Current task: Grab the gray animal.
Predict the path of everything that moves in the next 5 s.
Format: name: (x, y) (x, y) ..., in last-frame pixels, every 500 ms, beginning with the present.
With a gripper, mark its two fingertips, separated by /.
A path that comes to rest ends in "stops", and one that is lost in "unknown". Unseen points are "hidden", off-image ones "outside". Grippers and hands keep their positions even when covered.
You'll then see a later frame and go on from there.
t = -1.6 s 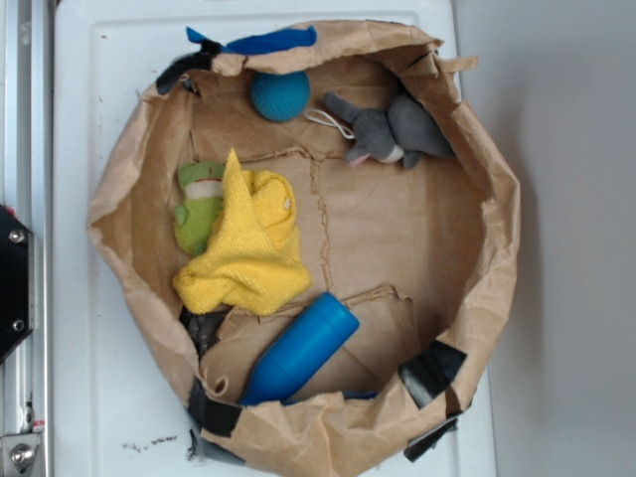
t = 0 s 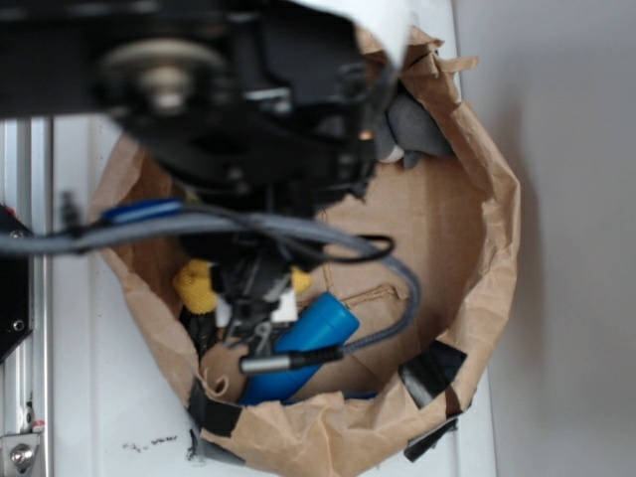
gray plush animal: (392, 129) hidden hidden hidden hidden hidden (392, 129) hidden (388, 124) (380, 124) (365, 134)
robot's right gripper: (263, 159)/(275, 289) (347, 153)/(341, 263) (348, 151)/(341, 261) (372, 128)/(373, 226) (372, 146)/(372, 236) (360, 135)/(362, 223) (361, 108)/(375, 198) (365, 92)/(386, 180) (375, 91)/(396, 174) (377, 108)/(385, 187) (371, 129)/(374, 189)

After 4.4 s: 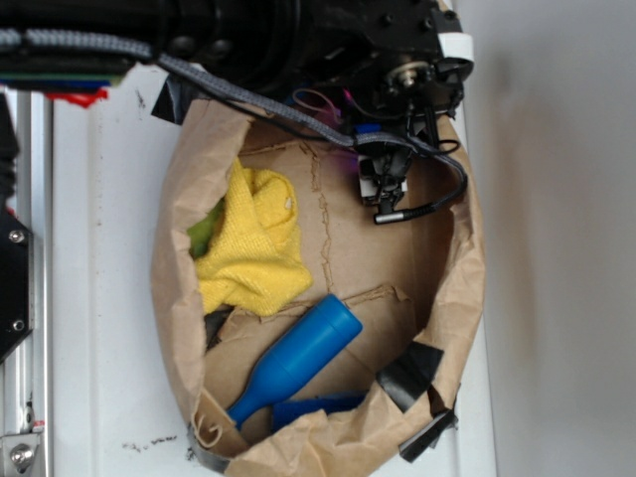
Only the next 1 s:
gray plush animal: (384, 122) (368, 132) (352, 141)
robot's right gripper: (378, 104)/(388, 185) (376, 125)/(379, 185) (350, 144)/(349, 208)

